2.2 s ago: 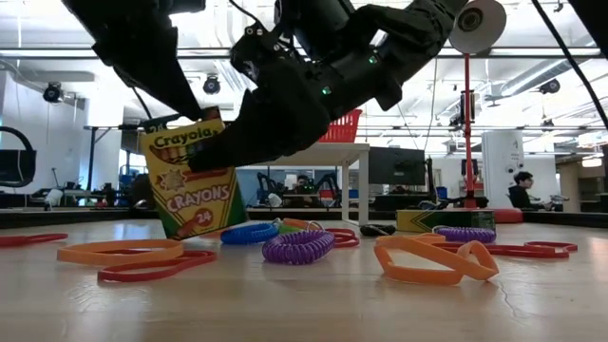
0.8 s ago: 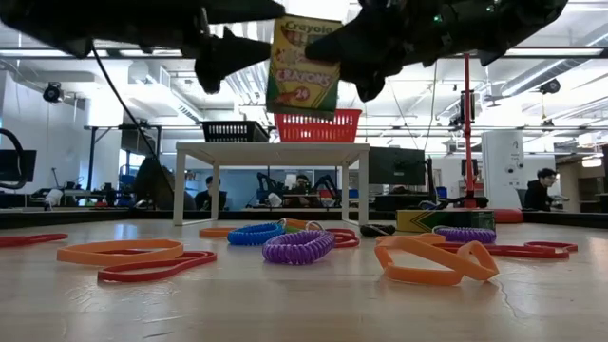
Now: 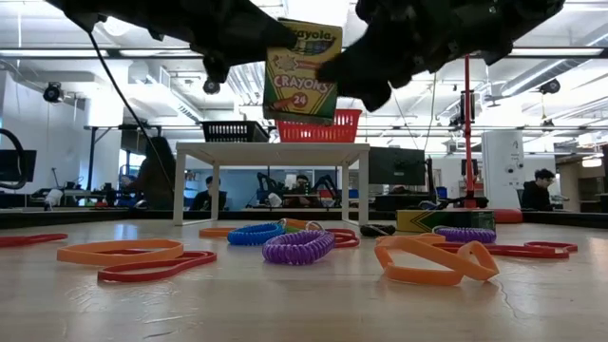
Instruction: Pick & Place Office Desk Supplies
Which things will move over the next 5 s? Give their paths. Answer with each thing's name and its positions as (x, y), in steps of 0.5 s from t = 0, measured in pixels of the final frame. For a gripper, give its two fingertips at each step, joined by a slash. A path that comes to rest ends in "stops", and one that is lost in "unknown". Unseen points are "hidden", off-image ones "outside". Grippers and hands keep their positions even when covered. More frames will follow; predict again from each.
yellow Crayola crayon box: (302, 71) (266, 40) (253, 73) (247, 112) (248, 113) (249, 113) (249, 117) (249, 123) stops
robot's left gripper: (292, 48)/(293, 39) (263, 6)/outside (244, 76)/(246, 74) (243, 108)/(245, 108) (249, 100)/(250, 97) (247, 100)/(249, 97) (248, 110)/(249, 108) (247, 119)/(249, 117) (242, 122)/(248, 119) (241, 120)/(246, 119) (232, 101)/(237, 99)
robot's right gripper: (319, 77)/(316, 90) (369, 47)/(361, 66) stops

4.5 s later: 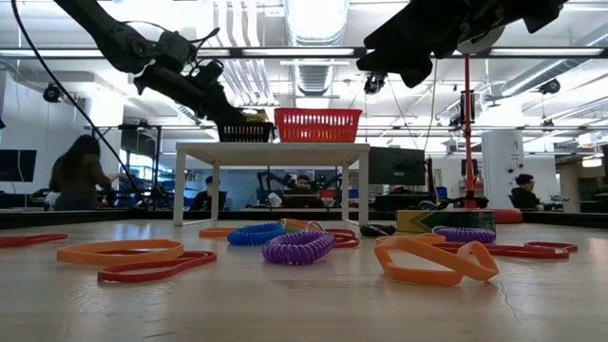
purple spiral wristband: (465, 235) (465, 235) (464, 235) (463, 235) (459, 219) (407, 125) (337, 69) hidden hidden hidden hidden
robot's left gripper: (241, 120)/(246, 119) (232, 101)/(237, 99) (238, 40)/(239, 40) (212, 17)/(209, 12) (239, 78)/(242, 79) (249, 90)/(255, 88) (251, 88)/(258, 85) (252, 88)/(259, 85) (252, 89)/(259, 85) (252, 89)/(259, 84) (255, 89)/(264, 84)
robot's right gripper: (365, 46)/(359, 66) (366, 48)/(359, 67) (422, 127)/(416, 137) (471, 213)/(454, 213) (475, 245)/(463, 243) (410, 86)/(409, 87) (327, 60)/(327, 60) (321, 125)/(322, 126) (330, 94)/(335, 101) (387, 55)/(384, 66) (492, 65)/(467, 76)

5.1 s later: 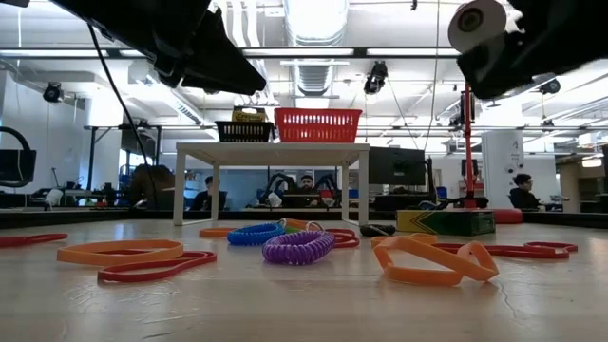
red rubber band: (506, 250) (506, 250) (504, 250) (507, 199) (485, 121) (416, 120) (346, 118) hidden hidden hidden hidden
robot's right gripper: (511, 76)/(483, 89) (594, 189)/(526, 193) (586, 278)/(546, 270) (568, 238)/(567, 238) (449, 17)/(448, 17) outside (305, 81)/(305, 81) (309, 101)/(310, 101) (338, 84)/(340, 86) (411, 87)/(407, 92) (460, 126)/(453, 131)

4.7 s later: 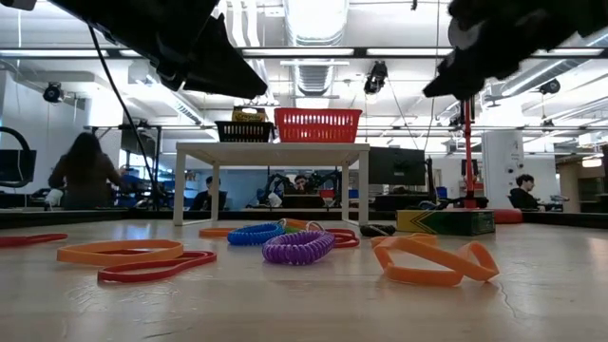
black spiral wristband: (378, 230) (378, 230) (378, 230) (378, 217) (377, 185) (357, 93) (324, 37) hidden hidden hidden hidden
robot's left gripper: (257, 93)/(265, 88) (257, 93)/(266, 88) (273, 96)/(282, 88) (285, 128)/(295, 124) (286, 127)/(295, 123) (287, 126)/(297, 122) (288, 126)/(298, 121) (288, 126)/(298, 121) (288, 126)/(298, 121) (297, 124)/(303, 118) (310, 121)/(310, 120)
robot's right gripper: (433, 88)/(426, 94) (459, 148)/(452, 154) (435, 166)/(425, 173) (388, 216)/(374, 211) (395, 230)/(393, 229) (359, 53)/(359, 53) (314, 80)/(314, 81) (310, 122)/(312, 125) (337, 88)/(340, 96) (434, 122)/(435, 128) (453, 207)/(453, 207)

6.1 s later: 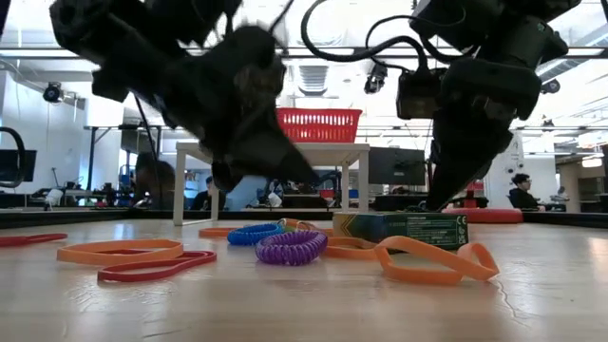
yellow Crayola crayon box: (400, 230) (402, 230) (396, 210) (388, 195) (385, 189) (386, 186) (385, 184) (377, 182) (372, 185) (367, 188) (367, 188)
orange rubber band: (350, 248) (350, 248) (344, 237) (342, 242) (339, 244) stops
robot's left gripper: (314, 184)/(314, 183) (334, 227)/(335, 226) (342, 201)/(342, 200) (341, 176)/(341, 176) (342, 168)/(342, 168) (346, 161)/(347, 161) (347, 156)/(348, 156) (340, 160)/(341, 161) (317, 163)/(319, 164) (338, 141)/(346, 134) (342, 141)/(345, 139)
robot's right gripper: (429, 210)/(429, 210) (413, 239)/(413, 239) (403, 216)/(403, 216) (395, 179)/(395, 179) (402, 182)/(402, 182) (405, 179)/(405, 179) (402, 170)/(402, 170) stops

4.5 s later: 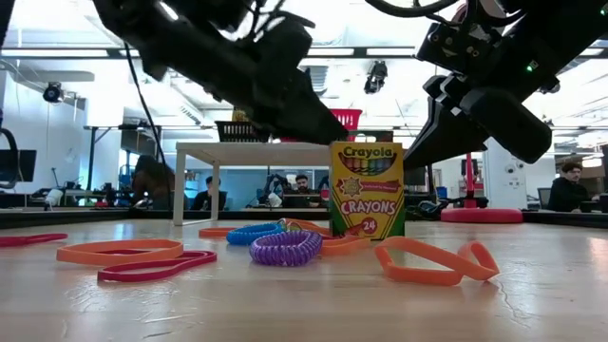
yellow Crayola crayon box: (367, 188) (367, 188) (357, 131) (292, 74) (257, 78) (250, 108) (248, 119) stops
robot's left gripper: (338, 141)/(346, 134) (342, 141)/(345, 139) (337, 80)/(337, 80) outside (244, 57)/(244, 57) (244, 85)/(244, 85) (239, 105)/(240, 105) (235, 100)/(238, 101) (241, 80)/(243, 80) (262, 51)/(259, 49) (232, 127)/(230, 124)
robot's right gripper: (404, 167)/(404, 167) (404, 168)/(404, 168) (404, 168)/(404, 168) (403, 167)/(403, 167) (400, 165)/(400, 165) (392, 163)/(392, 163) (390, 163)/(390, 163) (390, 163)/(390, 163) (390, 162)/(390, 161) (406, 124)/(406, 124) (408, 172)/(408, 175)

